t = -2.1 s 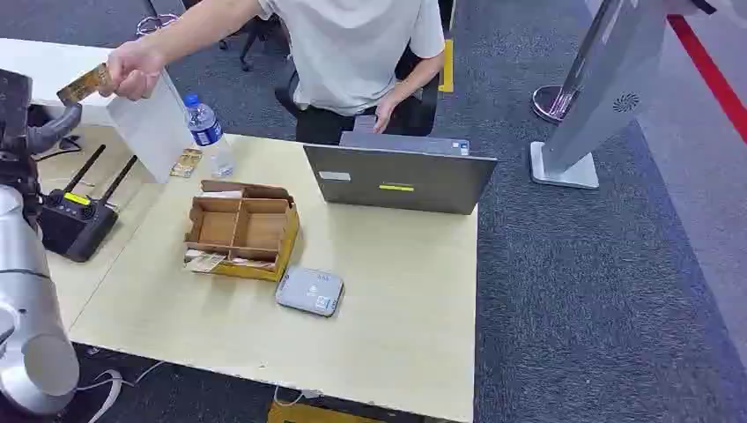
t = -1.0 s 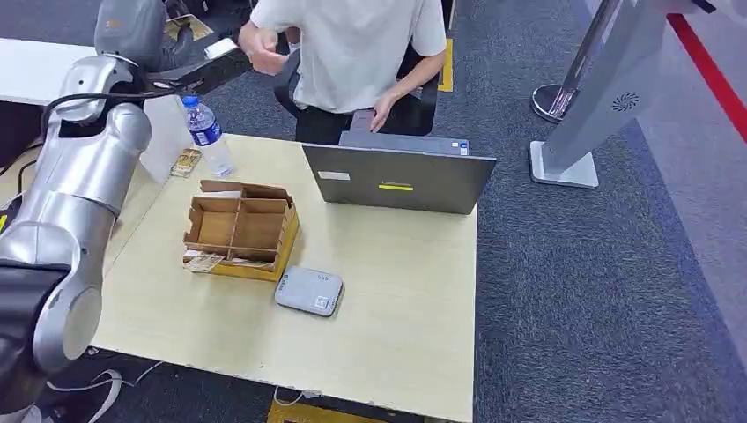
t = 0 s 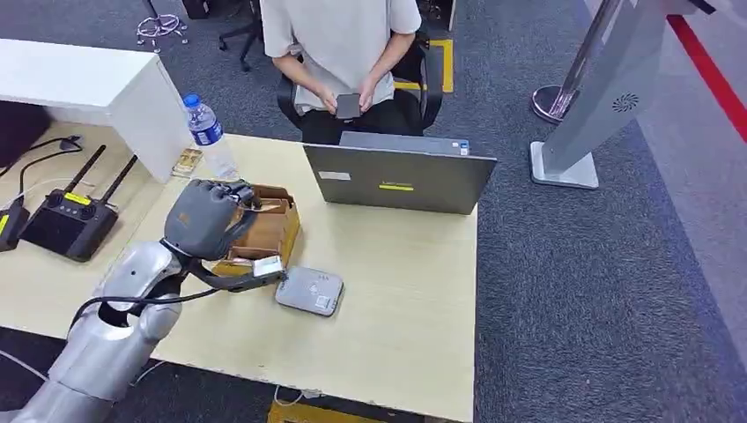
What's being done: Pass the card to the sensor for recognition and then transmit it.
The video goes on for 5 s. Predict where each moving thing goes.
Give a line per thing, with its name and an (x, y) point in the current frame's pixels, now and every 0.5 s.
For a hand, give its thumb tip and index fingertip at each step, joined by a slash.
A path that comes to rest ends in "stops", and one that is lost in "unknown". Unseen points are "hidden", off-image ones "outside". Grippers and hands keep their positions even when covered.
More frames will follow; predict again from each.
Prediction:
gold card: (261, 208) (303, 217) hidden (305, 282) (309, 286) (289, 241) (222, 92) (241, 120) (262, 147) (279, 168) (279, 168)
small black device: (348, 106) (345, 122) (340, 120) (336, 119) (336, 120) (334, 125) (328, 131) (336, 130) (337, 125) (338, 116) (347, 110)
robot hand: (253, 213)/(256, 202) (314, 223)/(317, 211) (321, 252)/(328, 241) (311, 273)/(317, 262) (310, 288)/(317, 276) (290, 243)/(295, 230) (215, 95)/(211, 75) (205, 123)/(194, 71) (211, 210)/(215, 154) (217, 289)/(237, 231) (235, 294)/(251, 233)
human hand on the left: (336, 104)/(336, 115) (334, 122)/(331, 130) (328, 118)/(327, 127) (324, 116)/(324, 125) (323, 117)/(325, 127) (327, 122)/(330, 132) (327, 127)/(331, 138) (329, 127)/(332, 139) (326, 121)/(327, 132) (324, 111)/(324, 122) (335, 106)/(333, 119)
human hand on the right: (361, 102)/(362, 111) (419, 86)/(428, 99) (419, 89)/(433, 103) (389, 116)/(403, 125) (366, 108)/(371, 123) (307, 74)/(302, 102) (263, 85)/(261, 122) (253, 108)/(256, 117) (320, 109)/(324, 117) (373, 111)/(375, 118) (370, 111)/(367, 120)

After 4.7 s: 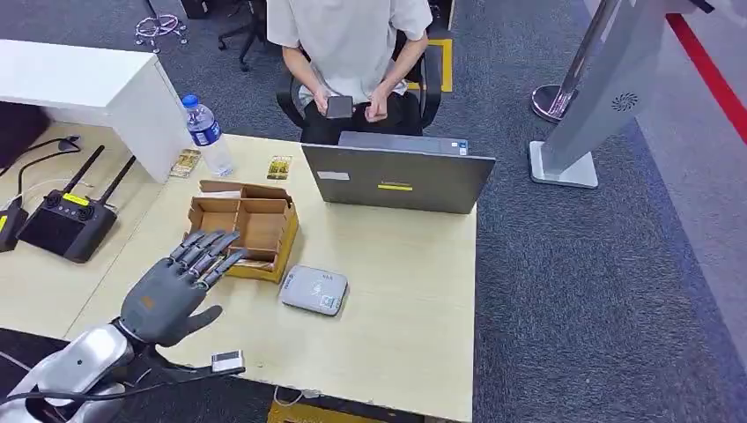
beige paper card: (205, 262) hidden hidden hidden hidden hidden hidden (224, 263) (226, 251) (212, 165) (193, 44)
small black device: (340, 107) (353, 112) (366, 116) (369, 118) (372, 120) (375, 122) (373, 123) (370, 124) (369, 124) (366, 126) (363, 127)
robot hand: (221, 308)/(246, 252) (245, 284)/(254, 221) (251, 283)/(256, 217) (249, 283)/(253, 218) (248, 284)/(250, 219) (246, 284)/(247, 220) (245, 273)/(246, 241) (243, 264)/(244, 253) (224, 257)/(225, 247) (191, 176)/(193, 166) (173, 52)/(176, 41)
human hand on the left: (327, 103)/(324, 115) (341, 109)/(338, 122) (330, 131)/(312, 139) (330, 133)/(310, 140) (329, 136)/(309, 142) (329, 138)/(308, 143) (325, 136)/(302, 141) (321, 136)/(296, 140) (305, 126)/(294, 137) (255, 117)/(263, 137) (199, 72)/(213, 114)
human hand on the right: (372, 112)/(369, 120) (368, 110)/(366, 119) (381, 112)/(381, 120) (383, 113)/(383, 122) (386, 114)/(386, 123) (388, 115)/(389, 124) (385, 117)/(387, 125) (381, 117)/(384, 126) (381, 117)/(383, 127) (379, 120)/(381, 129) (376, 121)/(378, 130)

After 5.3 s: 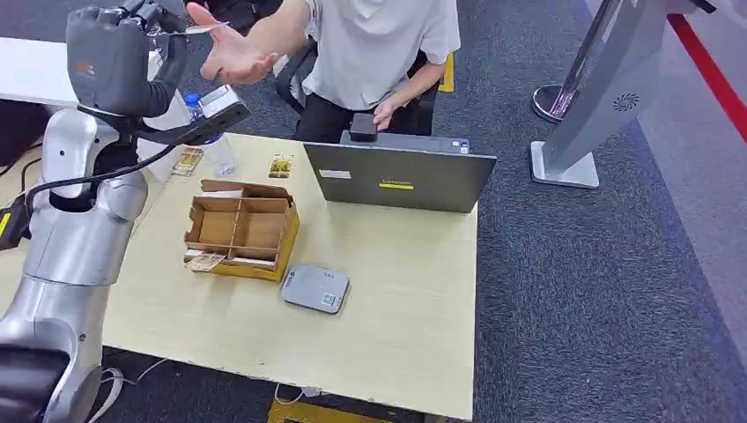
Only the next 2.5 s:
beige paper card: (200, 29) (251, 124) (253, 156) (252, 159) (255, 158) (257, 155)
robot hand: (179, 36)/(183, 25) (199, 64)/(154, 6) (113, 121)/(44, 34) outside outside outside
human hand on the left: (189, 6)/(204, 75) (251, 118)/(248, 131) (253, 150)/(247, 146) (253, 152)/(246, 147) (257, 151)/(249, 151) (260, 151)/(252, 155)

